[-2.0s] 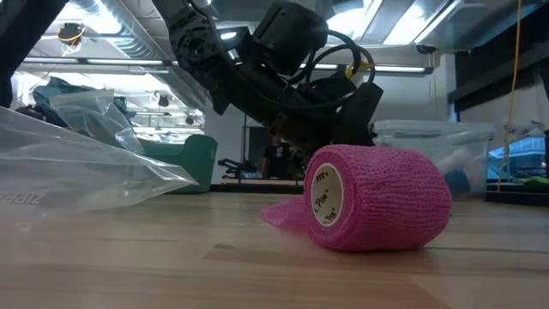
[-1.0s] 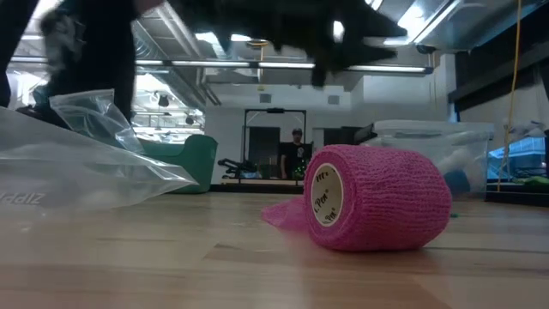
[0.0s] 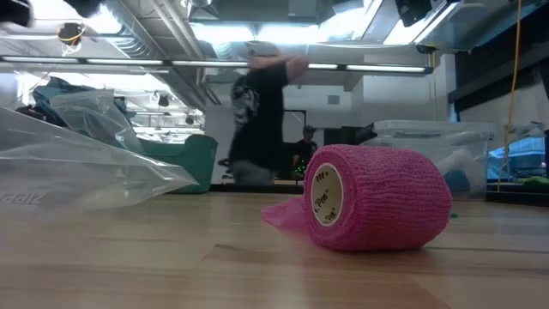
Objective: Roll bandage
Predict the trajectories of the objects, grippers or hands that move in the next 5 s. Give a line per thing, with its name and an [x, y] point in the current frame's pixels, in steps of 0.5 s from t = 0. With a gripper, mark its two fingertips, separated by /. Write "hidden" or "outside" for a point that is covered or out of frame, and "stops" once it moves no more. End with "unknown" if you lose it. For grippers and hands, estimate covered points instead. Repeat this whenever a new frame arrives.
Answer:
clear plastic bag: [60, 167] [60, 167] [60, 167] [61, 167] [65, 167] [81, 167] [92, 167] [101, 162] [145, 163] [195, 154] [205, 130]
pink bandage roll: [377, 198] [377, 198] [377, 198] [377, 198] [377, 198] [377, 198] [377, 198] [377, 198] [378, 198] [385, 199] [390, 200]
robot's left gripper: outside [27, 48]/[37, 38] outside outside outside outside outside outside [62, 177]/[62, 177] [133, 112]/[133, 112] [163, 50]/[163, 50]
robot's right gripper: outside outside outside outside outside outside outside outside outside outside/[360, 5] [339, 1]/[321, 24]

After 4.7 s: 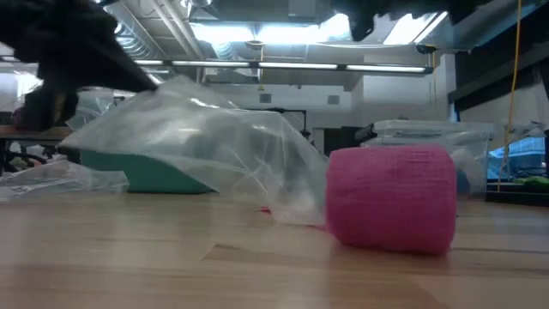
clear plastic bag: [210, 148] [201, 119] [201, 98] [214, 97] [225, 97] [232, 94] [230, 89] [228, 77] [236, 65] [235, 65] [242, 60]
robot's left gripper: [155, 90]/[155, 90] [163, 29]/[163, 29] [174, 27]/[174, 27] [195, 23]/[195, 23] [195, 23]/[195, 23] [195, 23]/[195, 23] [195, 29]/[195, 17] [201, 15]/outside outside outside [216, 1]/outside
robot's right gripper: outside/[333, 6] outside/[312, 15] [293, 0]/[279, 20] outside/[238, 10] [243, 19]/[234, 39] [239, 31]/[239, 32] [244, 21]/[243, 21] outside outside outside outside

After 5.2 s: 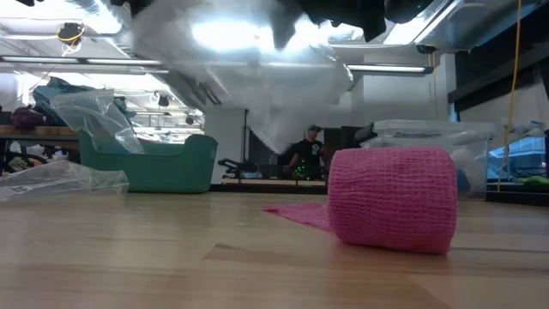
clear plastic bag: [247, 57] [262, 39] [246, 47] [234, 55] [236, 61] [239, 68] [254, 72] [290, 73] [326, 73] [329, 76] [320, 79]
robot's left gripper: [215, 6]/outside [214, 7]/outside [215, 4]/outside [224, 13]/[224, 12] [225, 26]/[225, 26] [222, 34]/[222, 34] [231, 37]/[231, 37] [309, 39]/[309, 39] [339, 21]/[339, 21] [319, 39]/[319, 39] [310, 40]/[310, 40]
robot's right gripper: outside outside outside outside outside outside outside outside [352, 6]/[348, 17] [332, 12]/[333, 21] [325, 8]/[331, 19]

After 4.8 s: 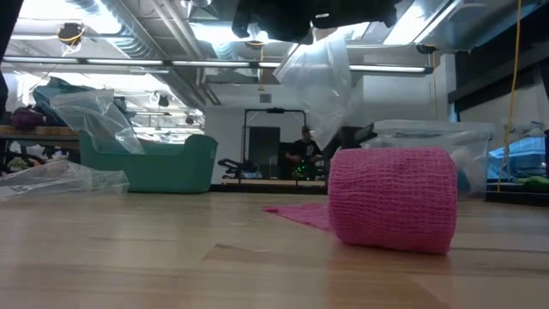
clear plastic bag: [319, 79] [321, 79] [320, 79] [308, 77] [297, 74] [296, 74] [306, 82] [306, 69] [297, 38] [308, 48] [345, 96]
robot's left gripper: [310, 40]/[310, 40] [310, 41]/[310, 41] [321, 34]/[321, 34] [320, 33]/[320, 33] [323, 28]/[323, 28] [324, 21]/[324, 21] [297, 34]/[297, 34] [298, 28]/[304, 29] outside outside [321, 4]/outside
robot's right gripper: [331, 16]/[335, 25] [318, 13]/[324, 23] [318, 12]/[324, 23] [326, 26]/[332, 38] [327, 30]/[334, 39] [331, 35]/[334, 39] [333, 38]/[334, 38] [335, 40]/[335, 40] [346, 29]/[346, 29] [342, 38]/[342, 38] [362, 54]/[362, 54]

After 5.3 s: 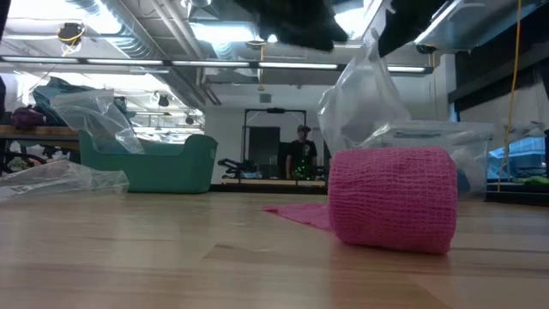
clear plastic bag: [364, 105] [365, 105] [365, 105] [365, 105] [364, 104] [359, 102] [355, 101] [359, 105] [360, 99] [360, 84] [360, 74]
green bandage roll: hidden hidden hidden hidden [418, 170] [409, 106] [391, 83] [374, 86] [354, 86] [349, 84] [347, 86]
robot's left gripper: [332, 45]/[344, 36] [363, 128]/[373, 126] [369, 165]/[377, 163] [373, 193]/[378, 190] [383, 199]/[387, 195] [394, 87]/[396, 79] [376, 86]/[380, 80] [350, 98]/[354, 94] [336, 91]/[340, 86] [342, 88]/[358, 70] [338, 52]/[356, 26]
robot's right gripper: [371, 60]/[371, 60] [373, 62]/[373, 62] [373, 62]/[373, 62] [370, 60]/[370, 60] [370, 60]/[370, 60] [370, 60]/[370, 60] [363, 63]/[363, 63] [374, 74]/[374, 74] [379, 77]/[379, 77] [360, 57]/[360, 57] [357, 36]/[357, 36]

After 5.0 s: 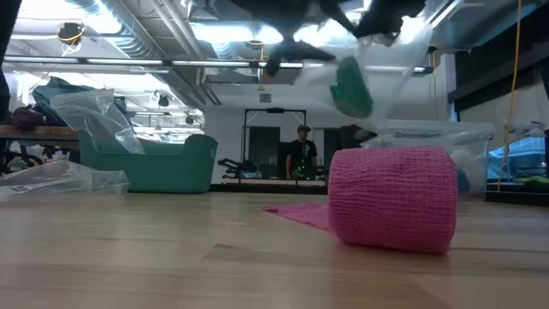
clear plastic bag: [365, 76] [299, 55] [290, 48] [287, 42] [297, 39] [308, 35] [320, 29] [314, 48] [302, 56] stops
green bandage roll: [351, 88] [296, 59] [289, 53] [286, 49] [293, 51] [302, 50] [319, 32] [287, 53] [275, 62] stops
robot's left gripper: [340, 58]/[358, 32] outside outside outside [286, 6]/outside [292, 2]/[292, 2] [292, 2]/[292, 2] [280, 1]/[280, 1] outside [273, 3]/[273, 3] [275, 1]/[275, 1]
robot's right gripper: [358, 39]/[358, 39] [334, 7]/[334, 7] [325, 6]/[325, 6] outside outside outside outside outside outside outside outside

